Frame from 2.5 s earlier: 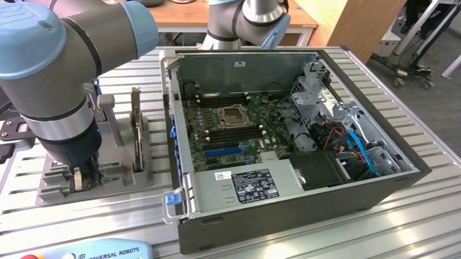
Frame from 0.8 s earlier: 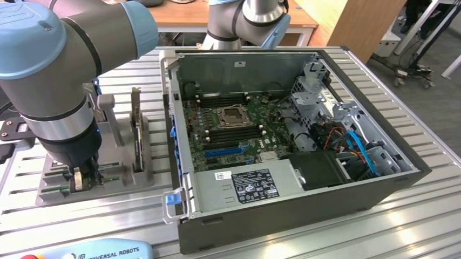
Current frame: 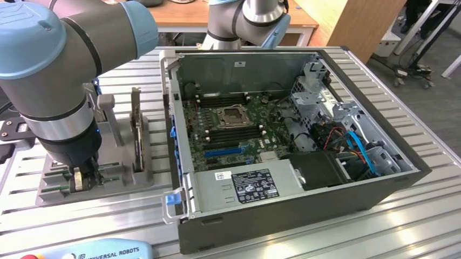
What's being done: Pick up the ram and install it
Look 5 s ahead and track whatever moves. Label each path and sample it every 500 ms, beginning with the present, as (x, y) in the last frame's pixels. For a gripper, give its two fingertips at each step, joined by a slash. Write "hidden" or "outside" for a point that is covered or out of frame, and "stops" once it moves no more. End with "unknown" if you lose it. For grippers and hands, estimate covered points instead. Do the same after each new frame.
green RAM stick: (80, 186) (79, 183) (78, 181) (77, 179) (76, 176) (72, 172) (68, 167) (65, 162) (61, 157) (57, 151) (53, 146)
gripper: (95, 182)/(94, 183) (94, 181)/(94, 182) (93, 179)/(92, 179) (91, 176)/(91, 177) (89, 173)/(89, 173) (87, 168)/(86, 169) (84, 163)/(84, 164) (81, 158)/(81, 159) (78, 152)/(78, 153) (74, 146)/(74, 147) (71, 141)/(71, 141)

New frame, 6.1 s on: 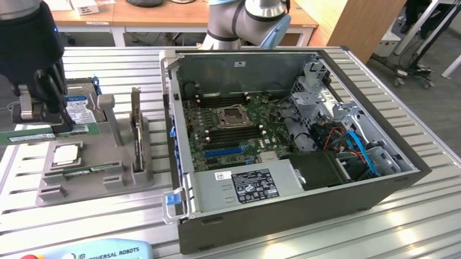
green RAM stick: (45, 134) (41, 128) (37, 121) (33, 114) (31, 110) (30, 108) (40, 108) (49, 107) (59, 107) (69, 106) (85, 105)
gripper: (64, 128)/(64, 129) (60, 122)/(60, 122) (57, 115)/(56, 116) (53, 108)/(53, 109) (49, 102)/(49, 103) (49, 102)/(49, 103) (53, 102)/(53, 102) (63, 101)/(62, 102) (75, 100)/(75, 101) (91, 99)/(91, 100) (106, 98)/(106, 99)

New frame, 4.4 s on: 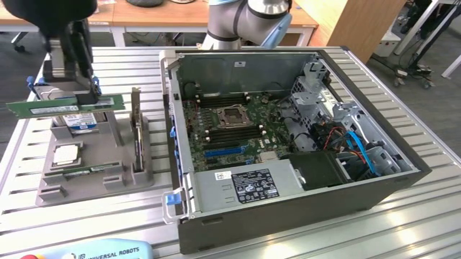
green RAM stick: (66, 106) (82, 105) (97, 104) (114, 103) (131, 102) (149, 101) (164, 100) (179, 99) (192, 98) (203, 97) (214, 97)
gripper: (88, 99)/(88, 100) (103, 99)/(103, 99) (117, 98)/(117, 98) (133, 97)/(133, 98) (150, 96)/(150, 97) (166, 95)/(166, 96) (181, 94)/(181, 95) (195, 93)/(196, 94) (208, 92)/(209, 93) (219, 92)/(219, 92) (230, 91)/(230, 92)

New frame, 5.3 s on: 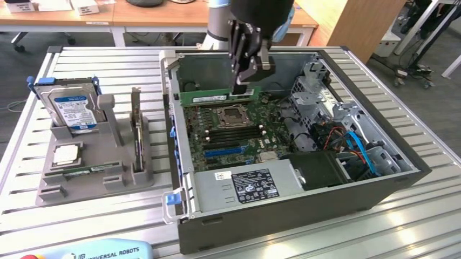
green RAM stick: (220, 96) (232, 96) (243, 95) (251, 94) (256, 94) (256, 94) (256, 93) (255, 92) (254, 89) (252, 86) (251, 84)
gripper: (236, 91)/(236, 91) (248, 90)/(248, 91) (258, 89)/(259, 90) (268, 89)/(268, 89) (273, 89)/(273, 89) (273, 88)/(273, 89) (272, 88)/(273, 89) (271, 87)/(271, 88) (269, 85)/(270, 85) (267, 82)/(267, 83) (265, 80)/(265, 80)

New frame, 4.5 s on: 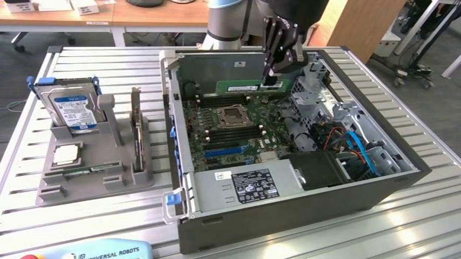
green RAM stick: (252, 86) (251, 84) (249, 82) (250, 81) (252, 81) stops
gripper: (267, 82)/(267, 83) (265, 80)/(265, 80) (263, 77)/(263, 78) (263, 77)/(263, 77) (264, 76)/(265, 77) (269, 76)/(269, 76) stops

